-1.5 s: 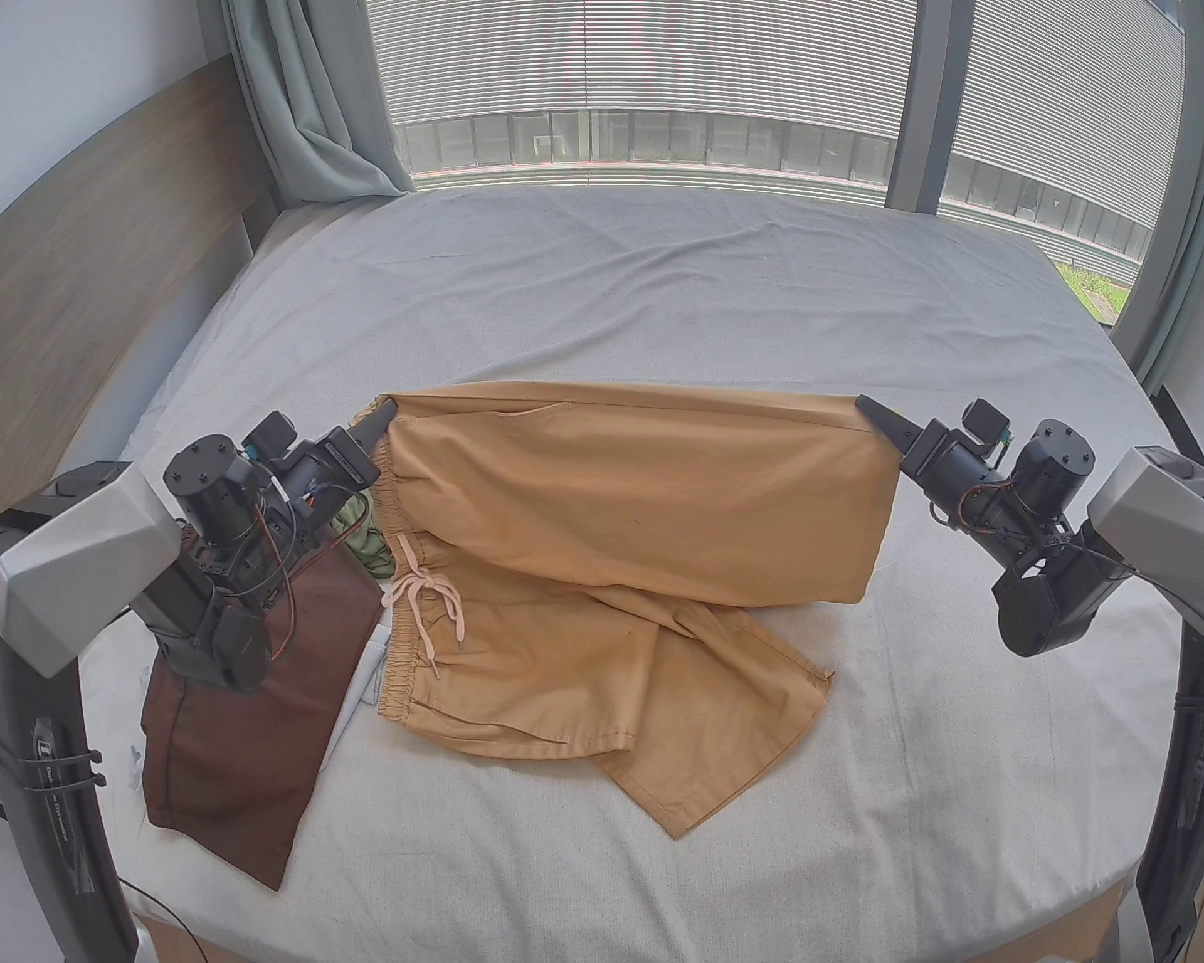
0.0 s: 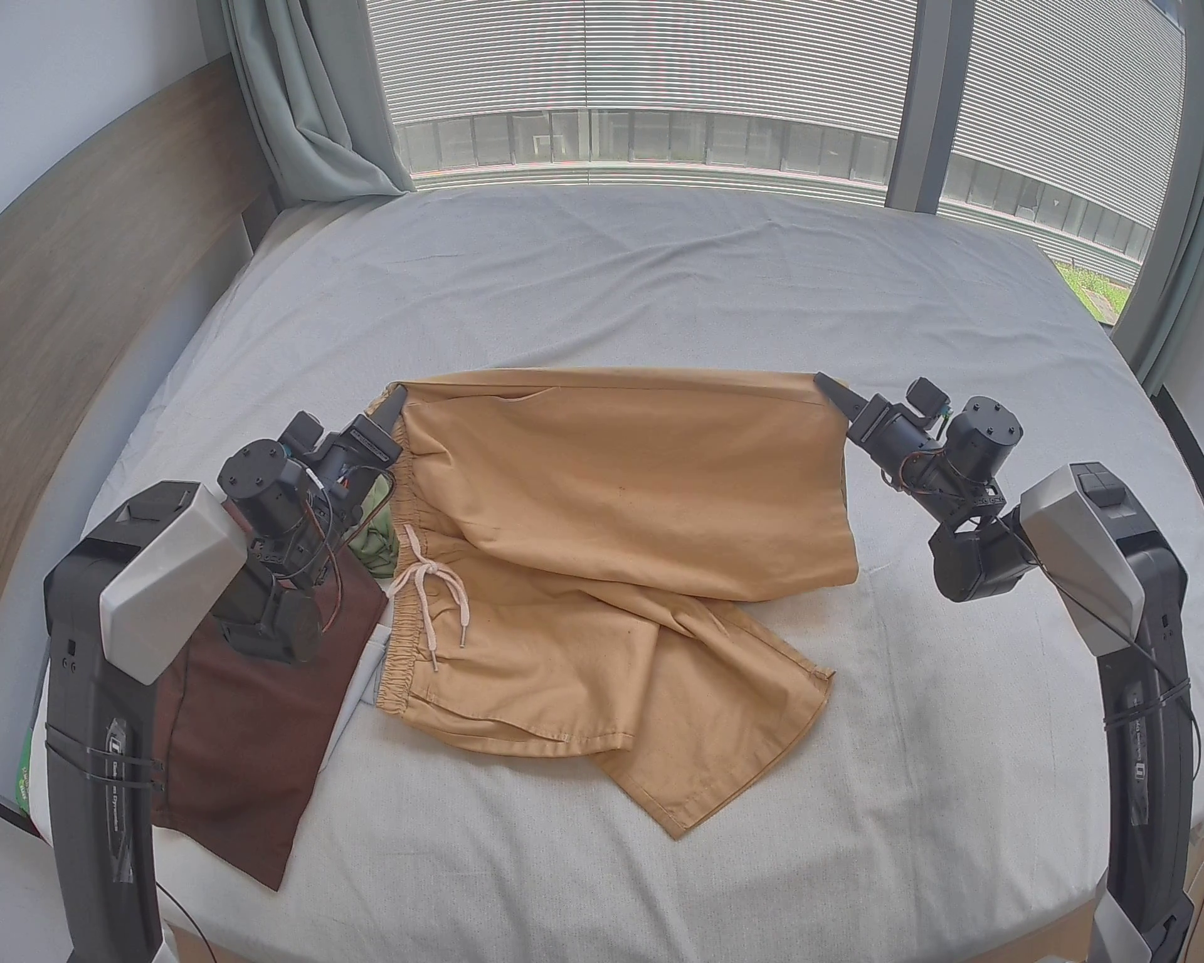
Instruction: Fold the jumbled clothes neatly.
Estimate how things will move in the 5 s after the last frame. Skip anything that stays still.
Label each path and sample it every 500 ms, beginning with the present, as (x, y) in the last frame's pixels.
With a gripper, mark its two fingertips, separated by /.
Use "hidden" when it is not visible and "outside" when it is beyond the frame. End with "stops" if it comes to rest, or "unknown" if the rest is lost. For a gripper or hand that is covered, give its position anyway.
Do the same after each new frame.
tan drawstring shorts: (611, 566) (606, 577) (601, 588) stops
robot's left gripper: (399, 396)/(401, 395) (398, 405)/(407, 397) (389, 434)/(426, 396) (379, 464)/(416, 425) (355, 499)/(393, 461) (324, 495)/(360, 465) (324, 564)/(372, 581) (337, 615)/(389, 647) (342, 626)/(394, 658) stops
robot's right gripper: (822, 376)/(823, 377) (814, 373)/(817, 375) (802, 372)/(832, 392) (794, 414)/(827, 432) (789, 455)/(824, 473) (803, 501)/(835, 514) (818, 561)/(853, 567) (821, 591)/(858, 601) (819, 630)/(858, 644) (809, 656)/(846, 679) (804, 664)/(828, 681)

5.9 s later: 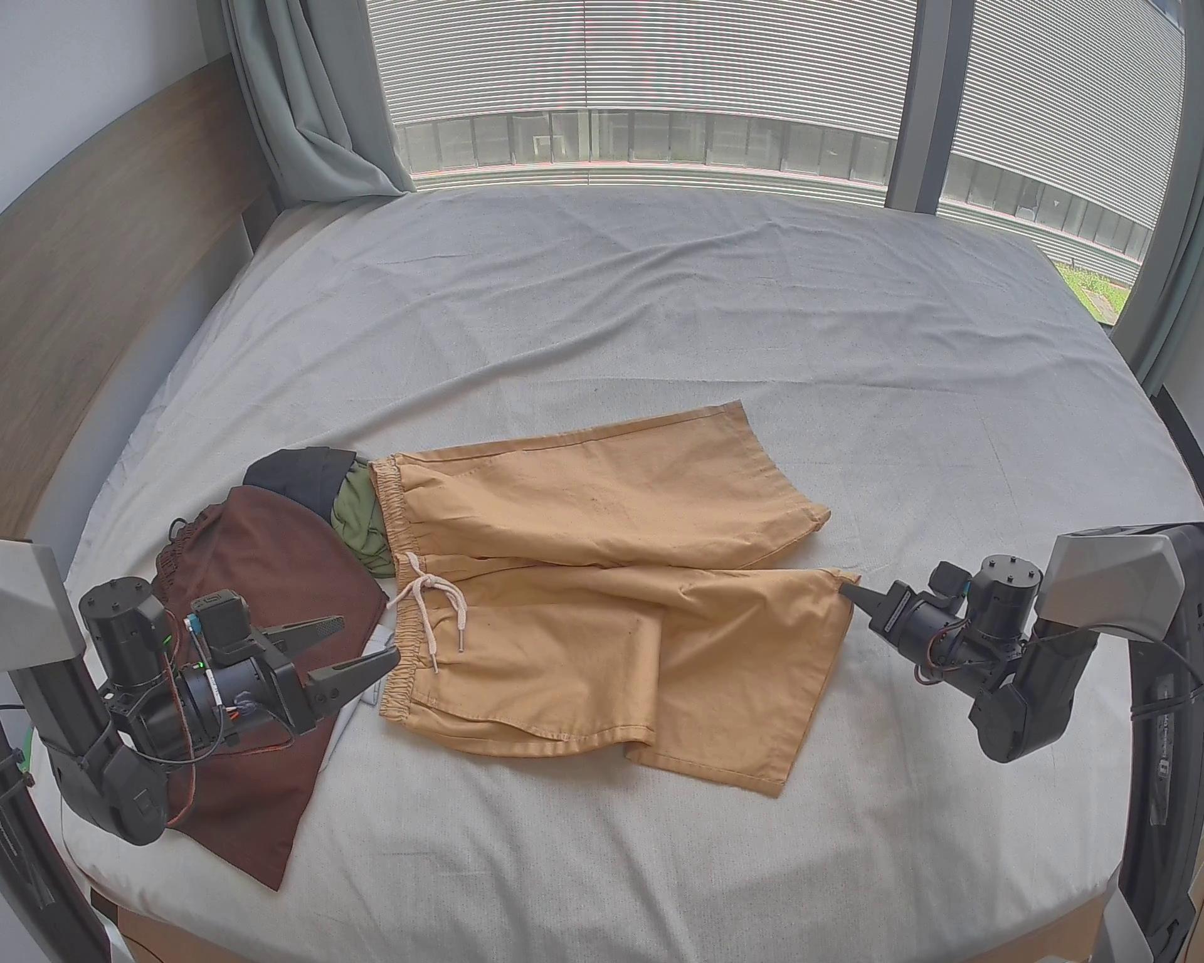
robot's left gripper: (343, 624)/(396, 656) (343, 624)/(396, 656) (343, 624)/(396, 656) (344, 626)/(396, 658) (344, 625)/(396, 657) (345, 626)/(397, 658) (345, 625)/(396, 658) (345, 626)/(397, 658) (345, 626)/(397, 659) (348, 632)/(400, 665) (359, 662)/(410, 690)
robot's right gripper: (844, 585)/(845, 586) (838, 557)/(839, 558) (831, 554)/(832, 555) (811, 550)/(850, 573) (797, 654)/(842, 645) (796, 726)/(838, 710) (791, 744)/(834, 730) (772, 756)/(815, 744) (762, 747)/(802, 739) (782, 741)/(785, 741) (783, 741)/(785, 741)

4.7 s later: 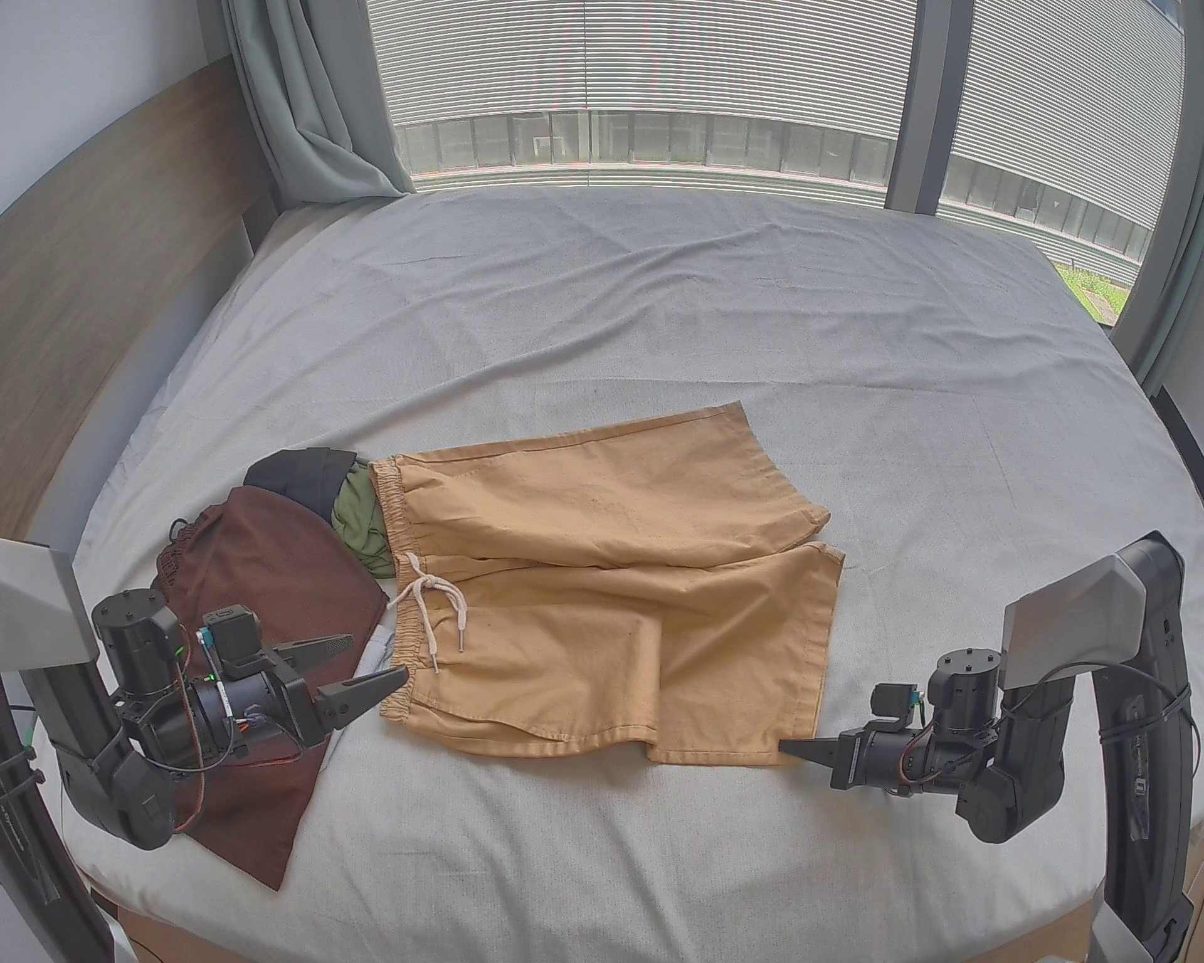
tan drawstring shorts: (606, 589) (606, 589) (606, 589) (606, 589) (606, 589) (606, 591) (608, 598) (610, 605) (610, 617) (609, 629) (609, 632)
robot's left gripper: (353, 642)/(404, 674) (363, 676)/(414, 701) (369, 693)/(422, 711) (376, 700)/(425, 698) (379, 707)/(429, 701) (390, 704)/(439, 691) (410, 697)/(413, 696) (398, 709)/(402, 708) (385, 744)/(389, 744) (379, 774)/(383, 774) (359, 765)/(411, 772)
robot's right gripper: (782, 742)/(784, 741) (784, 741)/(786, 741) (784, 740)/(786, 740) (785, 738)/(788, 738) (785, 737)/(788, 737) (786, 738)/(788, 738) (787, 741)/(790, 741) (811, 756)/(813, 755) (830, 769)/(832, 768) (836, 791)/(838, 790) (813, 799)/(855, 779)

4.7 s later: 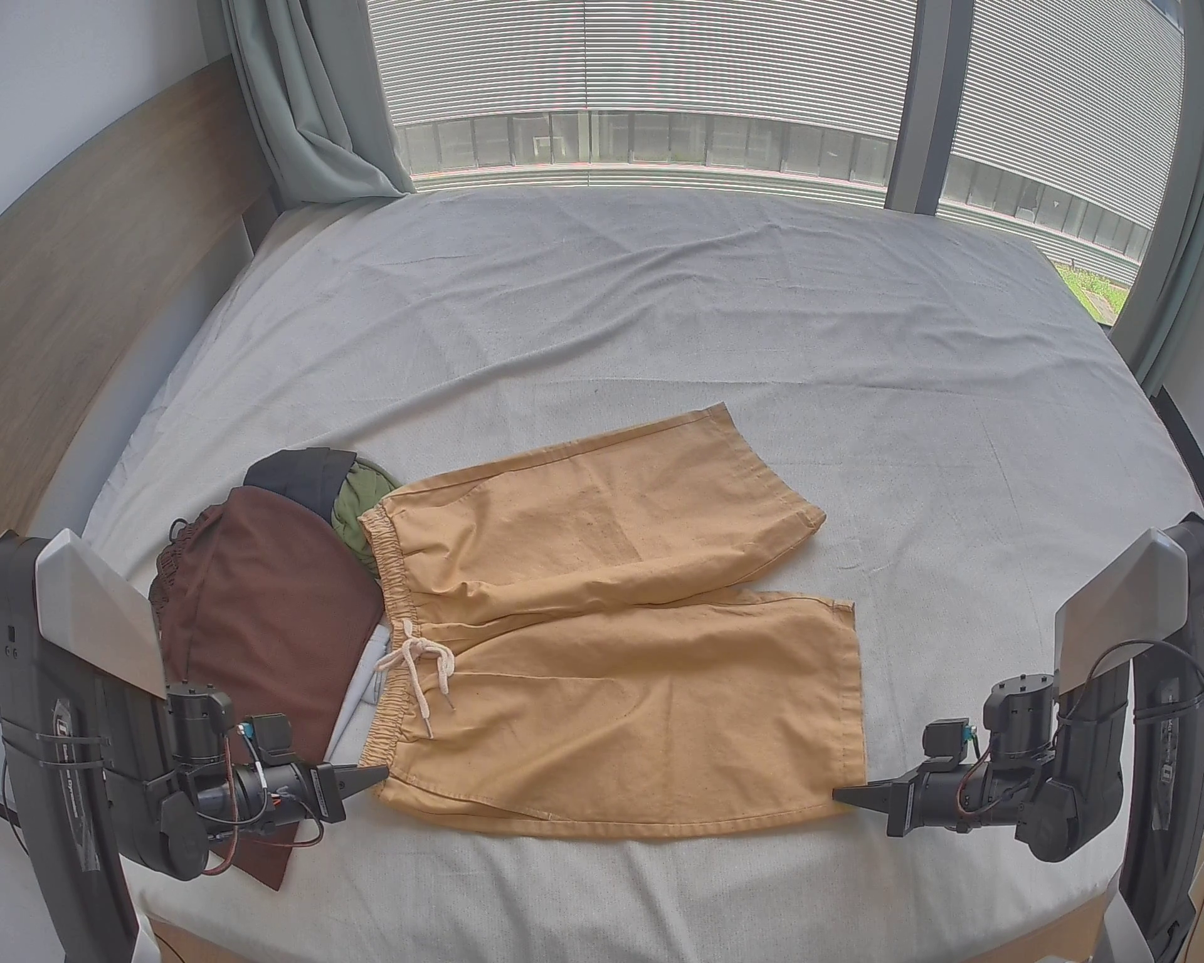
tan drawstring shorts: (609, 632) (609, 632) (609, 632) (609, 633) (609, 637) (608, 645) (607, 649) (605, 637) (602, 626) (599, 614) (596, 600)
robot's left gripper: (375, 772)/(386, 773) (362, 768)/(414, 776) (385, 772)/(389, 773) (386, 770)/(390, 771) (382, 786)/(385, 787) (367, 796)/(370, 797) (374, 782)/(378, 783) (372, 741)/(375, 742) (373, 714)/(376, 714) (370, 668)/(373, 667) (370, 663)/(373, 662)
robot's right gripper: (835, 791)/(839, 789) (812, 800)/(856, 779) (810, 804)/(854, 783) (827, 798)/(836, 794) (837, 812)/(839, 810) (842, 825)/(845, 823) (842, 787)/(844, 785) (844, 751)/(846, 749) (844, 718)/(846, 716) (851, 676)/(853, 674) (859, 636)/(861, 635)

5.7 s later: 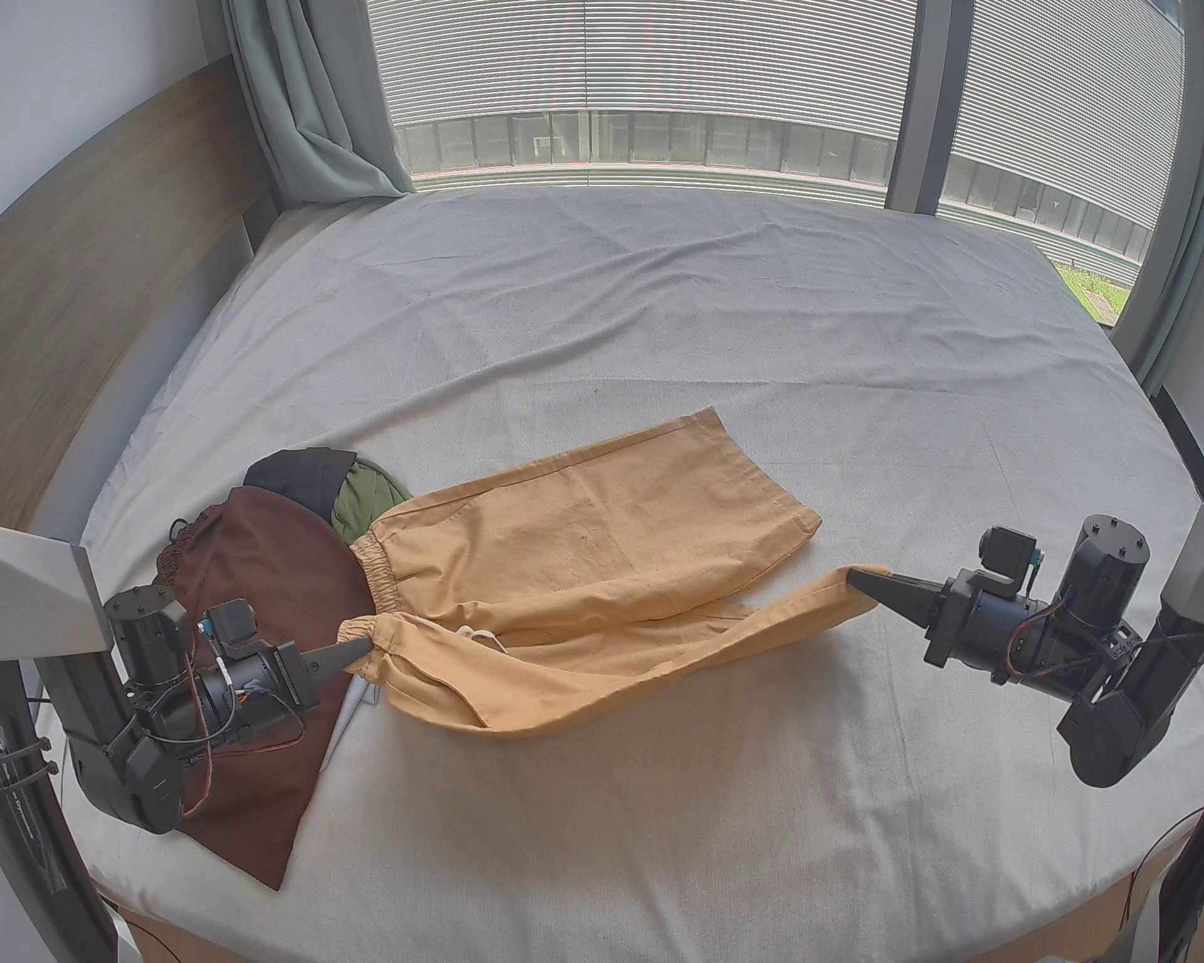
tan drawstring shorts: (591, 581) (594, 567) (601, 552) (608, 542) (600, 538) (596, 538) (592, 540) stops
robot's left gripper: (365, 645)/(368, 644) (360, 635)/(364, 634) (355, 625)/(358, 623) (354, 610)/(357, 608) (353, 602)/(356, 600) (353, 576)/(356, 573) (362, 571)/(365, 568) (353, 574)/(376, 550) (329, 562)/(362, 520) (325, 550)/(358, 507) (325, 535)/(359, 496)
robot's right gripper: (852, 571)/(854, 571) (855, 527)/(857, 526) (842, 486)/(844, 486) (816, 418)/(818, 419) (785, 394)/(787, 395) (768, 395)/(770, 396) (758, 397)/(760, 398) (743, 390)/(758, 395) (731, 397)/(771, 410) (728, 406)/(768, 420) (730, 420)/(771, 434)

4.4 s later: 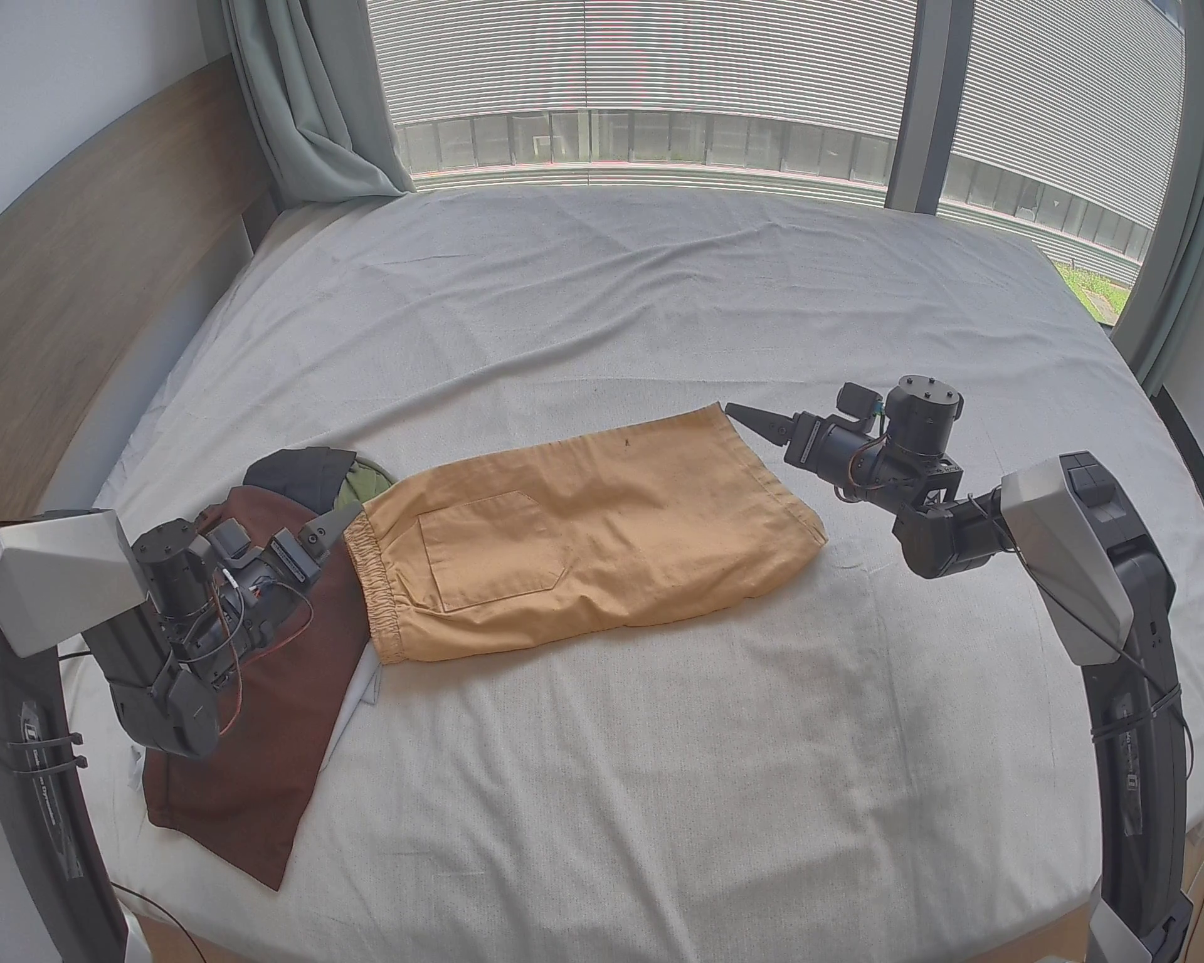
tan drawstring shorts: (583, 536) (583, 536) (583, 536) (583, 536) (583, 536) (583, 536) (583, 536) (583, 536) (588, 541) (609, 569) (644, 620)
robot's left gripper: (326, 553)/(359, 510) (324, 535)/(357, 492) (313, 543)/(353, 522) (313, 558)/(361, 554) (321, 565)/(370, 562) (323, 568)/(373, 565) (325, 572)/(375, 569) (326, 573)/(376, 570) (329, 575)/(379, 572) (338, 585)/(389, 583) (342, 585)/(392, 584)
robot's right gripper: (730, 406)/(770, 420) (730, 414)/(771, 428) (737, 453)/(778, 463) (733, 505)/(775, 511) (729, 546)/(776, 554) (724, 581)/(771, 589) (689, 580)/(738, 590) (659, 568)/(709, 581) (684, 581)/(687, 581) (703, 609)/(707, 610) (745, 677)/(749, 677)

